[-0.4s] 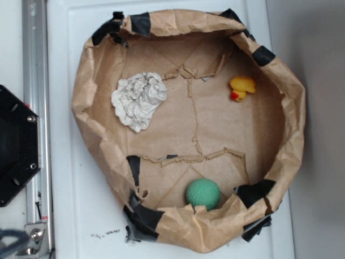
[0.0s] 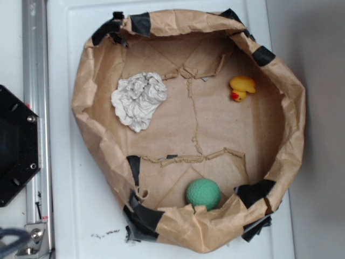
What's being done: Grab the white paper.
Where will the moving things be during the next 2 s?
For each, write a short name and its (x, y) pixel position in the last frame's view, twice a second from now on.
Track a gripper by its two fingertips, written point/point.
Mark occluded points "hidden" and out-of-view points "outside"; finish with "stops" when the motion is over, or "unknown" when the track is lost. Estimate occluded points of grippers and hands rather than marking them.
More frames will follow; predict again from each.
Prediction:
crumpled white paper: (139, 100) (139, 100) (139, 100) (136, 98) (127, 101)
robot's right gripper: outside (115, 67)/(143, 142) (160, 79)/(172, 132) (144, 77)/(152, 119) (140, 92)/(146, 121)

